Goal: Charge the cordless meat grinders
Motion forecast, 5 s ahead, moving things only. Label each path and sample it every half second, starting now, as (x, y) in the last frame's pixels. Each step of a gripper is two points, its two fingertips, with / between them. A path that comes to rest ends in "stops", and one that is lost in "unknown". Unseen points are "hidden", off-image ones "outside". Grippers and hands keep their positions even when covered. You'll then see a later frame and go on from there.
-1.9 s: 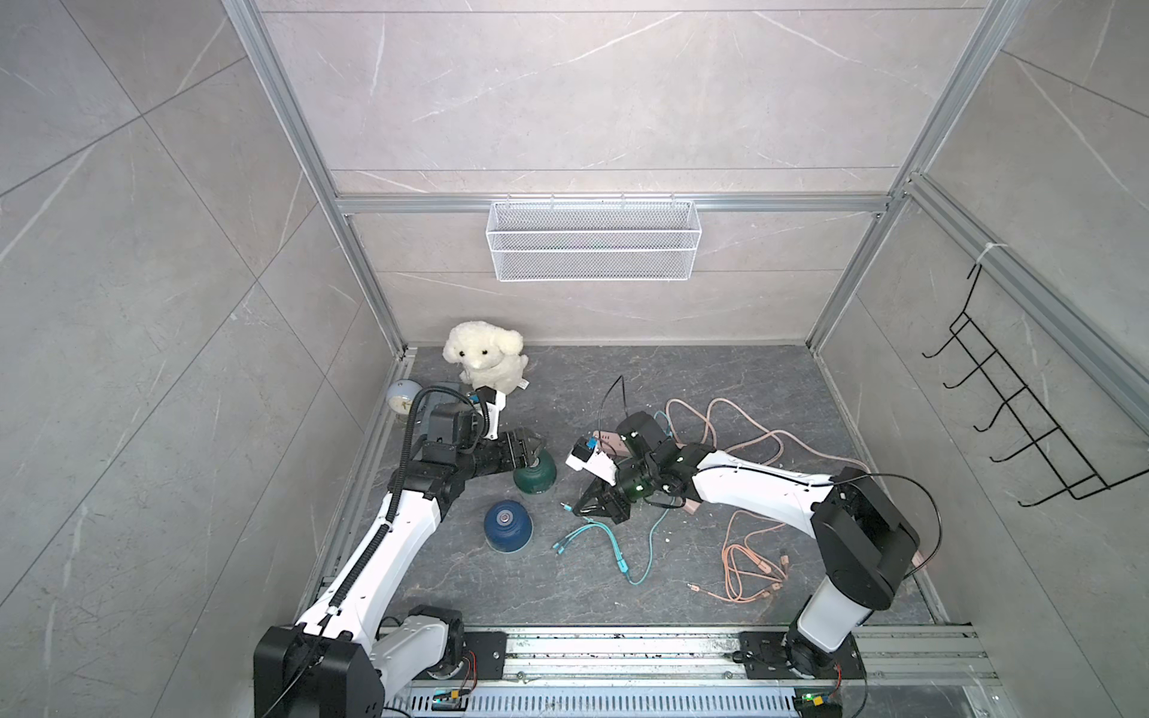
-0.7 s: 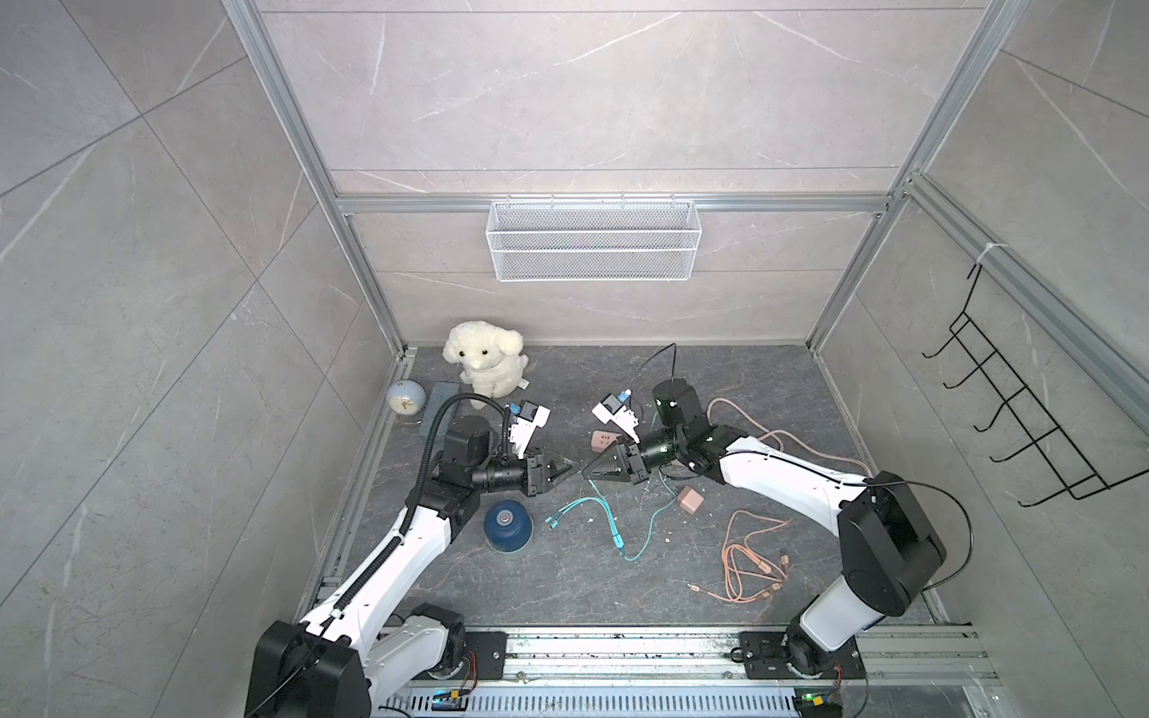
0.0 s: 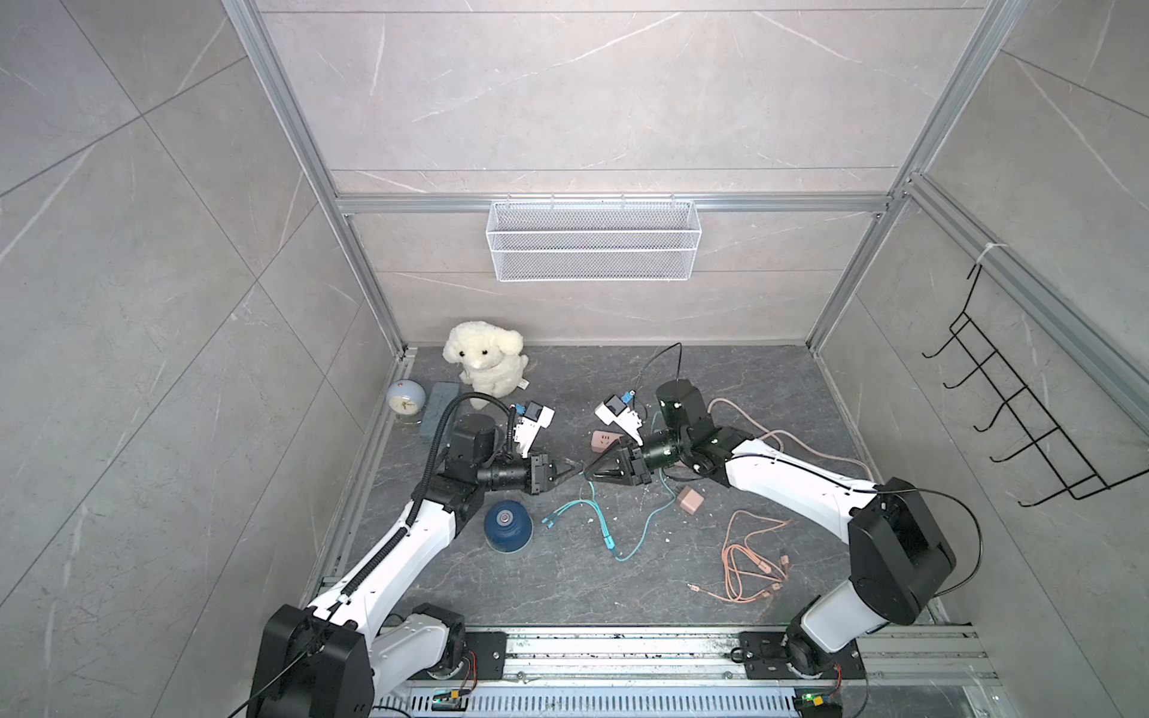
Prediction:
robot's left gripper: (580, 469)/(580, 469) (579, 467)/(580, 467) (580, 465)/(580, 465) (579, 465)/(580, 465) (579, 465)/(580, 465) (579, 466)/(580, 467) (562, 462)/(576, 464) (521, 450)/(543, 448) stops
robot's right gripper: (586, 477)/(586, 472) (586, 478)/(587, 471) (582, 484)/(583, 480) (582, 484)/(583, 479) (584, 480)/(585, 475) (582, 476)/(582, 475) (581, 477)/(582, 476) (568, 497)/(568, 496) (559, 504)/(560, 504) (553, 493)/(553, 493) (551, 492)/(551, 492)

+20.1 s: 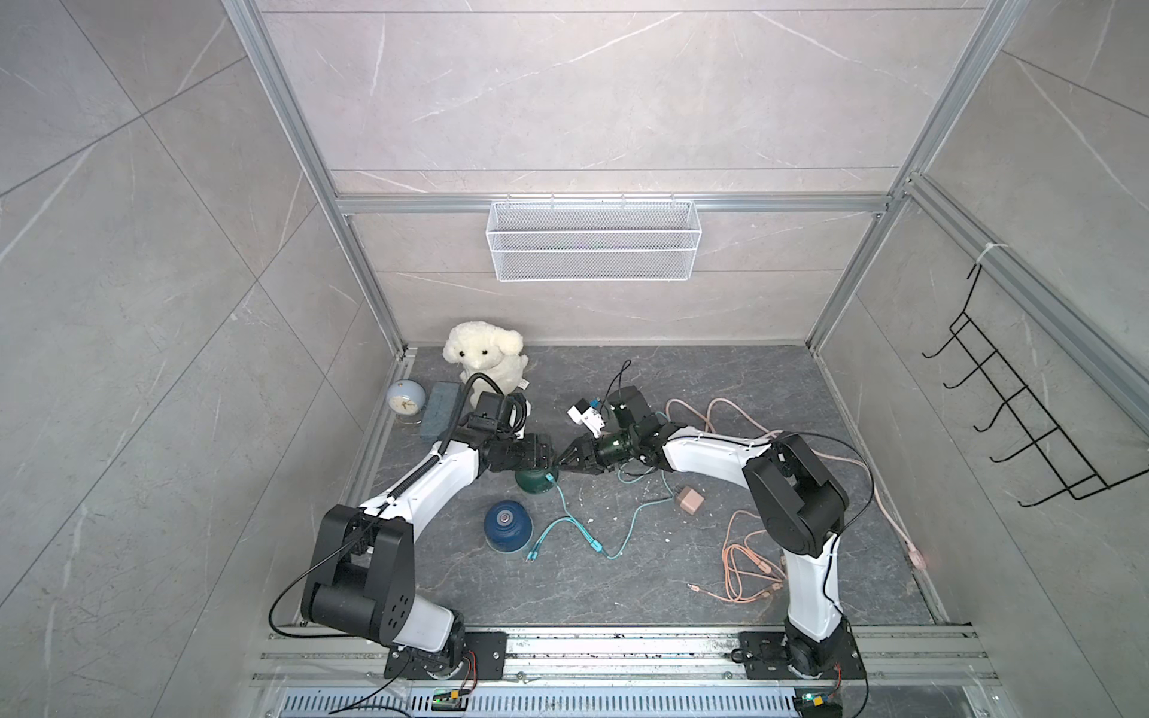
pink charger cube: (689, 501) (689, 501) (689, 501) (689, 501) (689, 501) (689, 501) (681, 488) (665, 469) (648, 464) (638, 453) (637, 448)
robot's left gripper: (524, 455)/(556, 453) (510, 450)/(550, 447) (504, 435)/(544, 432) (530, 418)/(568, 417) (545, 415)/(582, 416) (548, 414)/(584, 416) (554, 417)/(589, 419) (598, 435)/(627, 438) (624, 451)/(648, 452) (635, 455)/(650, 455) (641, 457)/(648, 456)
robot's right gripper: (554, 466)/(560, 467) (578, 468)/(588, 466) (622, 460)/(637, 455) (670, 478)/(687, 473) (680, 497)/(699, 484) (681, 507)/(699, 492) (680, 491)/(692, 481) (659, 476)/(670, 464) (649, 476)/(658, 462) (641, 466)/(651, 452) (636, 468)/(649, 449)

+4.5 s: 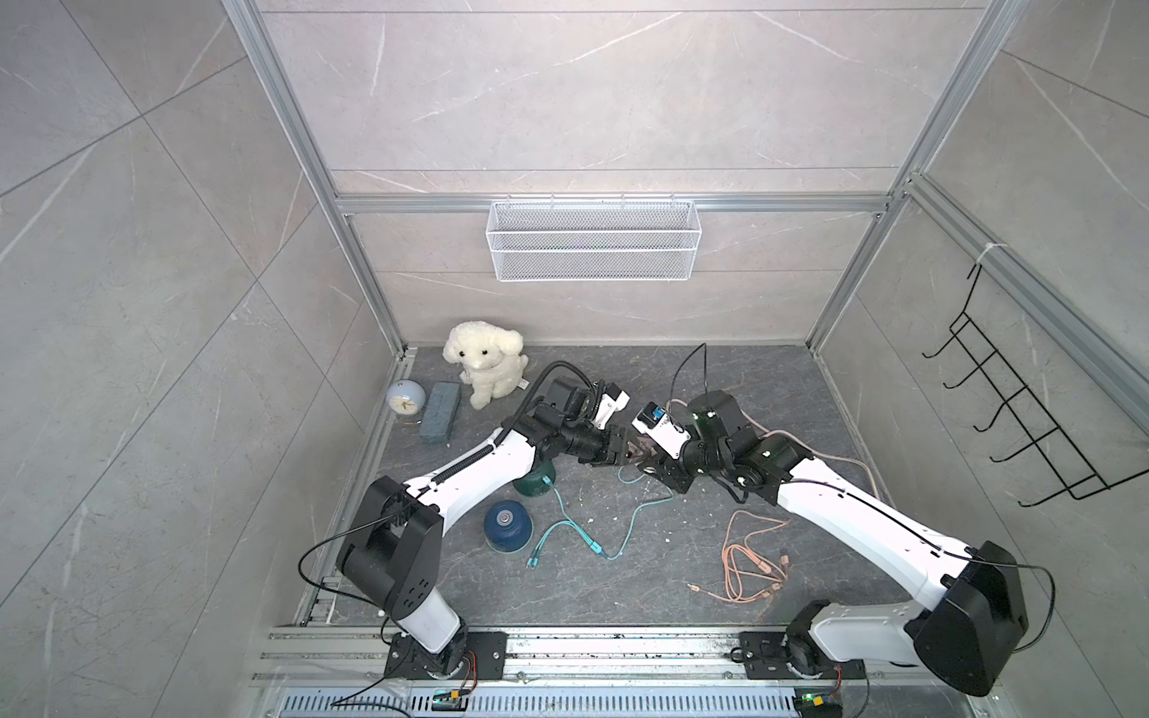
pink charger cube: (637, 452) (637, 447) (636, 443) (630, 429) (626, 414) (621, 400) (625, 407) (636, 416) (629, 424) stops
robot's left gripper: (635, 456)/(650, 455) (641, 456)/(647, 456) (624, 443)/(630, 441) (618, 424)/(623, 422) (619, 413)/(621, 411) (616, 408)/(617, 406) (599, 415)/(607, 410) (558, 424)/(575, 417) (546, 431)/(565, 423) (532, 432)/(552, 421) (528, 432)/(548, 421)
robot's right gripper: (641, 466)/(650, 451) (636, 468)/(649, 448) (645, 460)/(664, 446) (628, 431)/(641, 429) (620, 415)/(624, 416) (620, 409)/(621, 410) (627, 413)/(632, 411) (641, 424)/(646, 415) (634, 427)/(636, 417) stops

